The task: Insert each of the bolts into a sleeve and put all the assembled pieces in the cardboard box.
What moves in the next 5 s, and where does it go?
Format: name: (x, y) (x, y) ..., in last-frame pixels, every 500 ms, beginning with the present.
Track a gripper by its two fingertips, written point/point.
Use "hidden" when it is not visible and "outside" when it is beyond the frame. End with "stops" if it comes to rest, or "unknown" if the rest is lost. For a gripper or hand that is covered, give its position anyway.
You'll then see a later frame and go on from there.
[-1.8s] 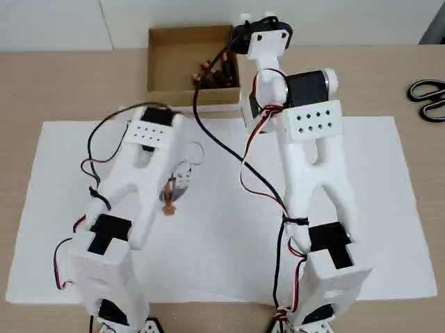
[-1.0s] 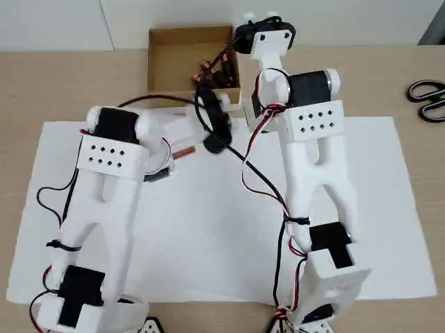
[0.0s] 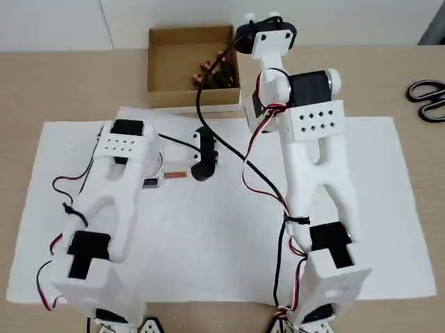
copper bolt: (163, 176) (167, 175) (168, 180) (169, 182) (169, 182) (167, 183) (165, 186) (163, 189) (174, 174) (169, 181) (169, 186)
white paper sheet: (204, 205) (204, 205) (204, 205) (204, 205) (204, 205) (203, 207) (201, 211) (199, 214) (195, 220) stops
left gripper: (148, 171)/(149, 183) (152, 166)/(153, 178) (150, 152)/(150, 167) (139, 153)/(155, 155) (146, 169)/(173, 160) (156, 178)/(177, 172) (158, 179)/(167, 182) (161, 180)/(156, 192) (169, 169)/(177, 173) (164, 176)/(175, 181) (161, 172)/(178, 178)

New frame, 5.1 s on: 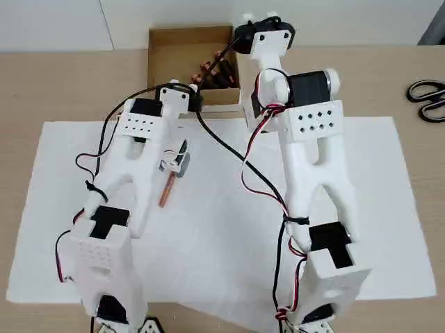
copper bolt: (169, 186) (170, 186) (168, 185) (168, 164) (160, 161) (146, 169) (136, 173) (154, 152) (191, 126) (222, 133) (228, 135)
black sleeve: hidden hidden hidden hidden hidden hidden (296, 169) (272, 168) (246, 171) (245, 176) (245, 176)
left gripper: (161, 170)/(179, 177) (162, 174)/(180, 182) (165, 173)/(177, 178) (165, 152)/(177, 156) (157, 148)/(169, 152) (142, 155)/(154, 158) (132, 156)/(144, 158) (148, 136)/(161, 137) (184, 115)/(199, 118) (214, 123)/(229, 126) (220, 125)/(236, 127)
right gripper: (255, 118)/(271, 115) (255, 118)/(271, 115) (255, 118)/(271, 115) (257, 115)/(273, 112) (267, 128)/(283, 124) (282, 151)/(299, 146) (286, 165)/(304, 161) (261, 163)/(279, 159) (235, 167)/(253, 161) (234, 173)/(252, 167) (234, 173)/(252, 167)

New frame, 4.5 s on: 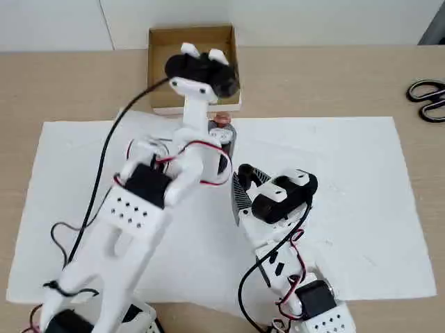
copper bolt: (222, 133) (228, 135) (234, 137) (237, 134) (237, 129) (242, 134) (246, 139) (249, 142) (248, 143) (247, 143) (246, 151)
left gripper: (214, 123)/(229, 126) (220, 125)/(236, 127) (226, 128)/(243, 129) (229, 126)/(246, 126) (229, 121)/(247, 121) (234, 126)/(251, 126) (239, 131)/(255, 130) (242, 134)/(258, 133) (241, 135)/(257, 134) (240, 136)/(256, 135) (238, 143)/(255, 143)

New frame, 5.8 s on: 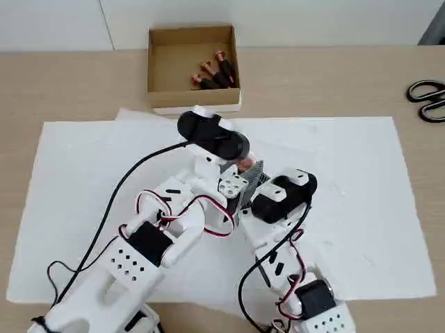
copper bolt: (245, 173) (244, 175) (248, 176) hidden hidden hidden hidden hidden (212, 76) stops
black sleeve: hidden hidden (248, 179) hidden hidden hidden hidden hidden (212, 76) stops
left gripper: (232, 155)/(263, 161) (220, 149)/(253, 158) (152, 124)/(184, 128) (132, 143)/(163, 147) (112, 162)/(143, 165) (97, 176)/(127, 179) (98, 176)/(128, 180) (98, 177)/(128, 180) (92, 178)/(124, 180) (80, 180)/(116, 180) (68, 183)/(107, 180)
right gripper: (235, 173)/(253, 168) (234, 173)/(253, 167) (236, 168)/(255, 164) (229, 114)/(247, 109) (222, 60)/(239, 55) (215, 24)/(233, 19) (212, 40)/(233, 34) (208, 57)/(232, 49) (219, 81)/(250, 73) (247, 114)/(290, 106) (274, 147)/(329, 140)

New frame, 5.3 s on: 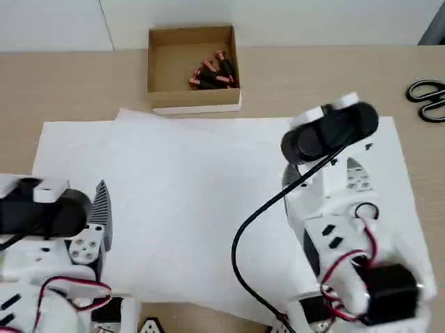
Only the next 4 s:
left gripper: (61, 184)/(103, 180) (86, 178)/(118, 176) (113, 181)/(129, 181) (131, 207)/(142, 209) stops
right gripper: (289, 164)/(350, 157) (307, 178)/(357, 173) (306, 187)/(355, 185) (302, 206)/(343, 206) stops

